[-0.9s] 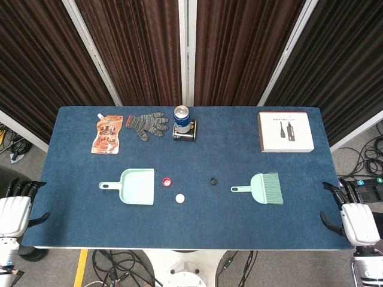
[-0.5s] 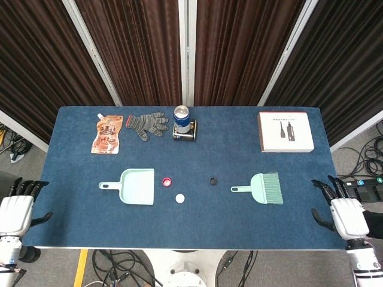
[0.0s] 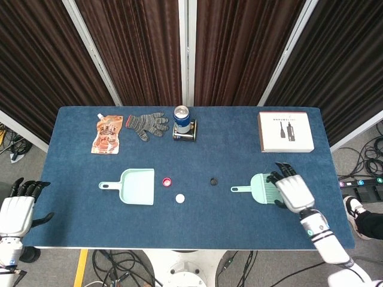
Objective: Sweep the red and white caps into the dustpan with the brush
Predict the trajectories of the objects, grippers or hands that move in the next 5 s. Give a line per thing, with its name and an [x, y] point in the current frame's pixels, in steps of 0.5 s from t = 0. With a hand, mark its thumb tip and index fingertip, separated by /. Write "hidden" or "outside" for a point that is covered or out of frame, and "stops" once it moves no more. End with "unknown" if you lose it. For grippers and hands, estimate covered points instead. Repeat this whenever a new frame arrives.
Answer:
mint green hand brush: [259, 188] [259, 188] [259, 188] [264, 187] [276, 176] [286, 164] [288, 170] [286, 172] [267, 179] [239, 183] [222, 185]
mint green dustpan: [129, 187] [129, 187] [129, 187] [129, 187] [129, 187] [129, 187] [129, 187] [130, 186] [132, 186] [137, 185] [142, 186]
left robot hand: [53, 213]/[50, 183] [54, 215]/[50, 185] [54, 215]/[50, 185] [61, 207]/[59, 177] [80, 198]/[84, 169] [104, 194]/[111, 169] [110, 195]/[117, 172] [111, 194]/[118, 172] [113, 191]/[122, 170] [117, 187]/[128, 169] [123, 188]/[134, 170]
right robot hand: [275, 202]/[267, 178] [250, 193]/[245, 178] [238, 190]/[234, 178] [244, 188]/[239, 177] [261, 180]/[254, 164] [270, 169]/[265, 151] [272, 173]/[268, 155] [271, 176]/[267, 158] [255, 182]/[250, 164] [227, 187]/[221, 171] [210, 189]/[203, 173]

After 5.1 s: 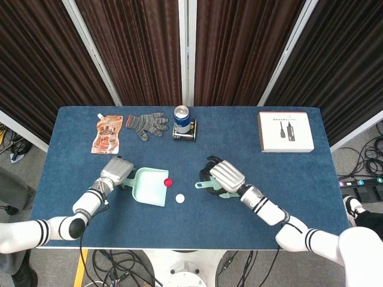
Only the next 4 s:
mint green hand brush: [220, 185] [206, 189] [196, 191] [186, 193] [176, 193] [179, 191] [226, 185] [243, 188] [247, 188]
mint green dustpan: [143, 187] [151, 188] [159, 190] [165, 191] [168, 191] stops
left robot hand: [124, 188]/[135, 170] [132, 190]/[143, 171] [141, 190]/[152, 173] [146, 192]/[157, 175] [149, 191]/[161, 173] [150, 192]/[162, 172] [152, 188]/[162, 166] [121, 177]/[125, 148] [75, 186]/[72, 155]
right robot hand: [208, 189]/[200, 173] [194, 193]/[187, 176] [183, 194]/[178, 181] [174, 197]/[169, 185] [166, 196]/[163, 184] [170, 194]/[167, 182] [215, 189]/[210, 175] [239, 194]/[225, 171] [287, 191]/[282, 161]

